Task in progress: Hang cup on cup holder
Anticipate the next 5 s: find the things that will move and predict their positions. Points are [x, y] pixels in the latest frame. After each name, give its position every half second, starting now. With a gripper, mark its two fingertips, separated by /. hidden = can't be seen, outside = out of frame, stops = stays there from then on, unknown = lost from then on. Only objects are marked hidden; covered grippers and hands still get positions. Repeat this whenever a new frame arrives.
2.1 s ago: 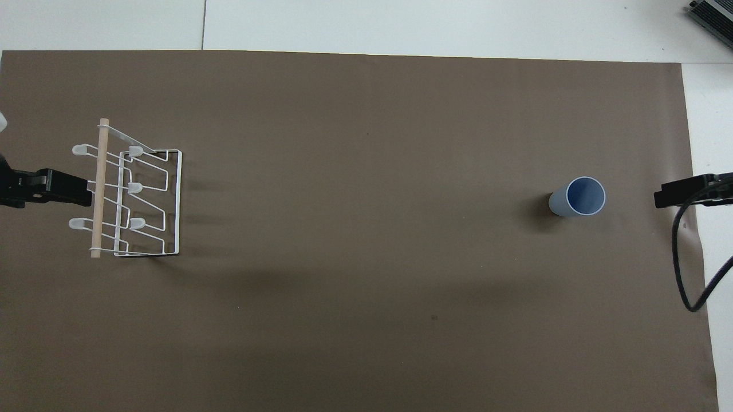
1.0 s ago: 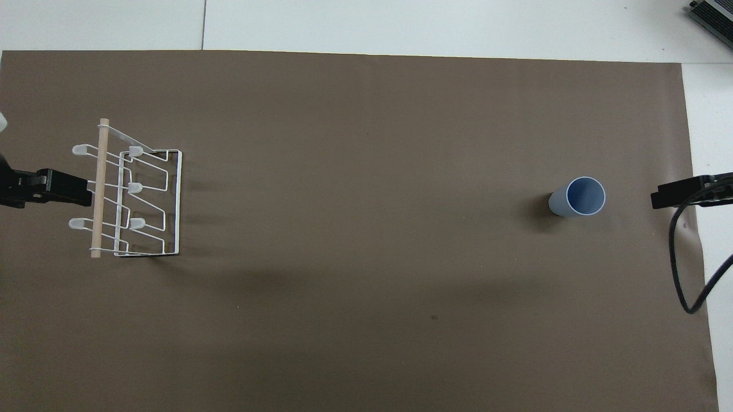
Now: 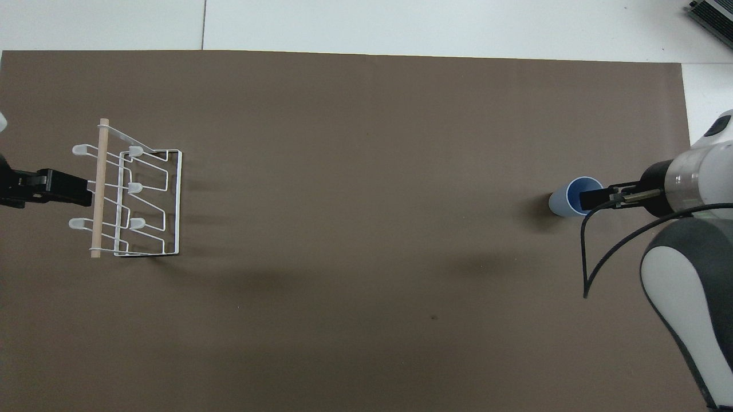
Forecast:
light blue cup: [577, 197] [577, 197] [577, 197] [577, 197] [577, 197] [576, 197] [572, 196] [572, 194] [557, 190] [526, 188] [479, 189]
robot's left gripper: [84, 198]/[21, 200] [84, 198]/[21, 200] [84, 198]/[21, 200] [84, 198]/[21, 200] [84, 198]/[21, 200] [84, 198]/[21, 200] [84, 198]/[21, 200] [85, 198]/[23, 201] [86, 203]/[23, 205] [88, 202]/[31, 214] [115, 180]/[72, 220]
robot's right gripper: [637, 192]/[583, 200] [613, 198]/[564, 205] [590, 195]/[546, 202] [578, 193]/[536, 199] [572, 198]/[534, 206] [561, 199]/[542, 204] [554, 200]/[552, 201] [555, 199]/[552, 200] [560, 192]/[558, 192] [519, 189]/[517, 190] [465, 188]/[463, 188]

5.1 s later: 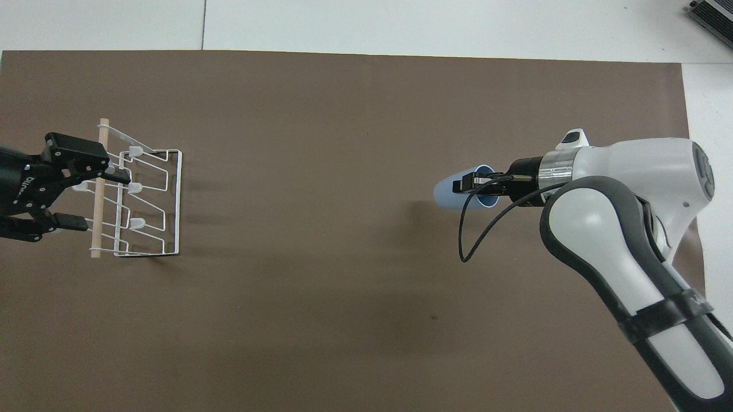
light blue cup: [466, 189] [418, 186] [374, 188] [336, 195] [316, 206] [305, 211] [302, 211] [301, 212] [301, 214] [299, 219] [261, 215]
robot's left gripper: [124, 177]/[85, 221] [198, 159]/[176, 217] [231, 148]/[235, 209] [269, 164]/[272, 224] [274, 174]/[278, 231] [286, 180]/[289, 237] [286, 181]/[289, 237] [286, 181]/[284, 239] [286, 186]/[285, 229] [288, 190]/[286, 233] [247, 187]/[241, 228]
robot's right gripper: [454, 187]/[452, 187] [410, 183]/[409, 183] [371, 179]/[369, 178] [322, 193]/[320, 193] [306, 204]/[304, 203] [295, 207]/[293, 206] [293, 206]/[291, 205] [294, 206]/[291, 205] [294, 209]/[292, 208] [311, 204]/[293, 196] [329, 203]/[297, 189]

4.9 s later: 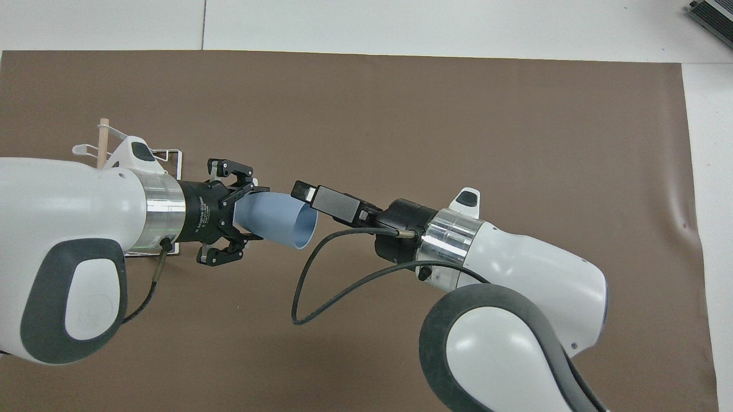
light blue cup: [276, 219] [211, 203] [141, 168] [117, 137] [108, 130] [119, 138] [127, 143] [130, 145] [143, 152] [152, 157] [152, 157]
robot's left gripper: [265, 189]/[261, 231] [191, 171]/[180, 210] [118, 133]/[96, 169] [95, 99]/[65, 130] [84, 92]/[54, 122] [98, 103]/[69, 132] [106, 109]/[77, 136] [111, 112]/[83, 139] [120, 110]/[82, 145] [117, 108]/[77, 142] [128, 94]/[97, 135]
robot's right gripper: [328, 204]/[296, 190] [358, 180]/[320, 180] [406, 162]/[364, 189] [486, 168]/[451, 210] [586, 165]/[545, 202] [629, 167]/[572, 181] [696, 194]/[633, 197] [713, 201]/[648, 203] [719, 203]/[654, 204] stops

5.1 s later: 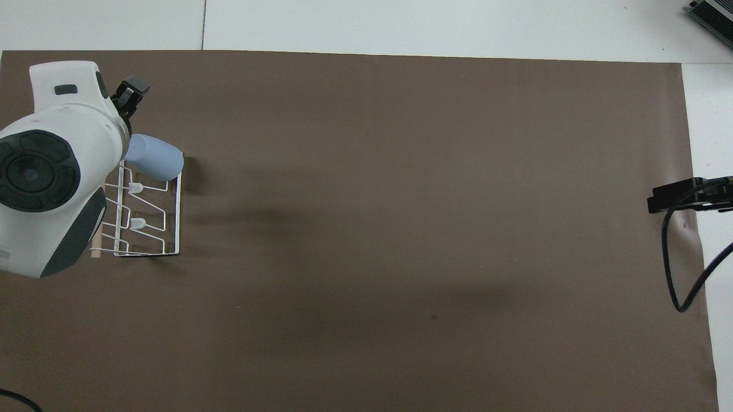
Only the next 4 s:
robot's left gripper: [132, 94]/[102, 137] [117, 118]/[74, 159] [118, 163]/[55, 182] [113, 193]/[50, 192] [94, 169]/[28, 170] [97, 169]/[33, 170] [101, 173]/[37, 174] stops

